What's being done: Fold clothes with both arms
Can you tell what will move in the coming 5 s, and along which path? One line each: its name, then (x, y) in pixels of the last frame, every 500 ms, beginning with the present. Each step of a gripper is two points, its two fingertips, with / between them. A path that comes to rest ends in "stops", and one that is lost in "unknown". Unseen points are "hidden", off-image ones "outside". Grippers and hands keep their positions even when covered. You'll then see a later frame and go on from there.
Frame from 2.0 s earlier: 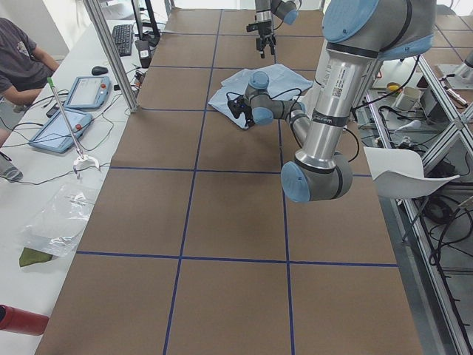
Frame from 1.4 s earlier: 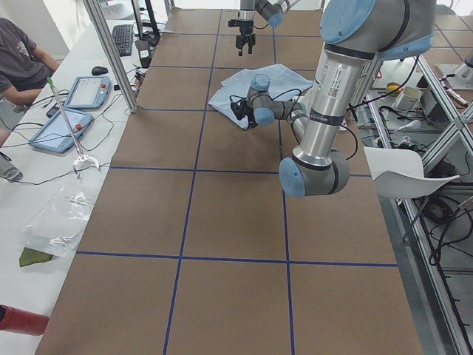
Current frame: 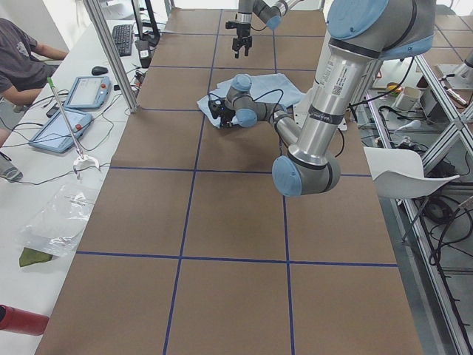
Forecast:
light blue shirt: (250, 99) (232, 110) (229, 112) (225, 114) stops
robot's left gripper: (220, 126)/(219, 126) (178, 130)/(177, 129) (180, 134)/(178, 121) (194, 137)/(190, 119) (196, 138)/(193, 121) stops
robot's right gripper: (237, 59)/(246, 57) (238, 61)/(247, 59) (245, 73)/(254, 71) (257, 91)/(268, 88) (259, 98)/(271, 95) (261, 100)/(273, 96) (263, 100)/(274, 97) (265, 100)/(272, 98) (269, 99)/(269, 99) (269, 98)/(273, 97) (267, 98)/(276, 95)

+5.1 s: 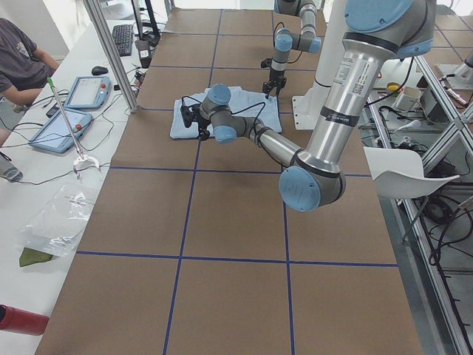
robot's left gripper: (198, 138)/(193, 120) (199, 138)/(194, 121) (199, 138)/(194, 121) (199, 138)/(194, 121) (216, 131)/(209, 114) (257, 130)/(248, 116) (279, 134)/(269, 121) (282, 132)/(274, 123) (278, 129)/(276, 127) (278, 124)/(278, 124) (282, 96)/(282, 96)
robot's right gripper: (267, 98)/(276, 95) (267, 99)/(275, 96) (269, 100)/(274, 98) (271, 99)/(272, 99) (270, 96)/(270, 96) (270, 95)/(270, 95) (270, 95)/(271, 95) (271, 95)/(271, 95) (270, 95)/(271, 95) (271, 94)/(271, 94) (271, 81)/(272, 81)

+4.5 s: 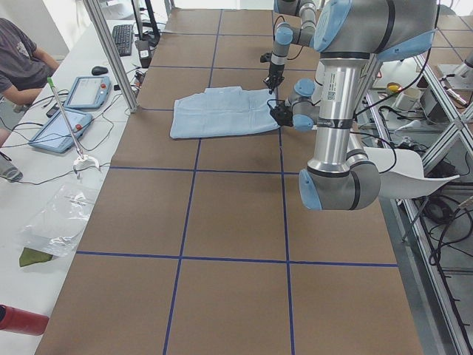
light blue shirt: (225, 113) (222, 114) (220, 115) (217, 115) (214, 115) (211, 115) stops
robot's left gripper: (279, 124)/(278, 124) (282, 96)/(282, 96) (257, 91)/(257, 91) (228, 101)/(228, 101) (201, 116)/(201, 116) (186, 130)/(186, 129) (180, 143)/(176, 134) (182, 145)/(177, 128) (187, 155)/(189, 137) (181, 188)/(192, 170) (169, 223)/(186, 204)
robot's right gripper: (271, 94)/(271, 94) (271, 81)/(272, 81) (254, 72)/(254, 72) (227, 74)/(227, 74) (206, 86)/(206, 86) (193, 94)/(193, 94) (180, 96)/(184, 95) (170, 85)/(182, 80) (181, 60)/(189, 54) (199, 24)/(202, 17) (227, 8)/(227, 1)

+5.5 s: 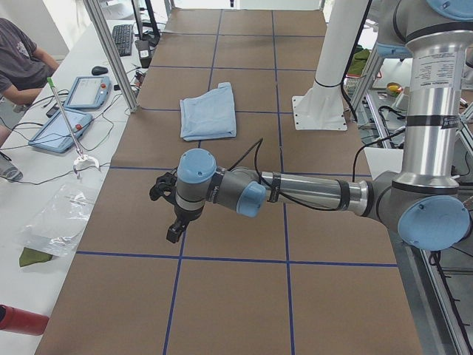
robot's left gripper: (176, 239)/(193, 217) (184, 235)/(200, 214) (186, 243)/(199, 220) (185, 251)/(198, 227) (189, 244)/(199, 219) (190, 244)/(200, 219) (190, 243)/(200, 218) (188, 240)/(199, 215) stops

